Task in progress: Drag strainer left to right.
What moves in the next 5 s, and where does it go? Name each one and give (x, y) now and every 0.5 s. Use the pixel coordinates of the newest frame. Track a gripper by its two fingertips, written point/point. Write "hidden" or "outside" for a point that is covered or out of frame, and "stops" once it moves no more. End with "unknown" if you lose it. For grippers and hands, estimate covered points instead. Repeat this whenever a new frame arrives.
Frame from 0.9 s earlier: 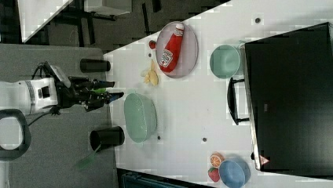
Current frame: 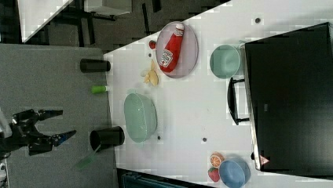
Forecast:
green oval strainer: (140, 117) (140, 117) (140, 117) (140, 117) (141, 116) (142, 116) (145, 116) (154, 115) (166, 114) (178, 113) (189, 113)
black robot gripper: (63, 112)/(76, 131) (85, 115)/(94, 135) (107, 118)/(112, 137) (121, 112)/(124, 131) (134, 107)/(136, 126) (146, 102)/(146, 121) (149, 103)/(149, 123) (159, 100)/(159, 123) (172, 97)/(173, 121) (185, 94)/(187, 119) (197, 93)/(200, 118)

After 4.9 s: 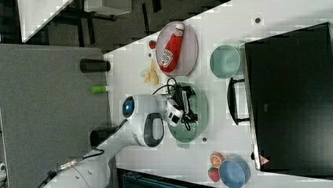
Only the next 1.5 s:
green oval strainer: (187, 112) (196, 114) stops
black robot gripper: (195, 92)/(198, 118) (201, 93)/(206, 119) (170, 98)/(179, 120) (138, 102)/(152, 120)

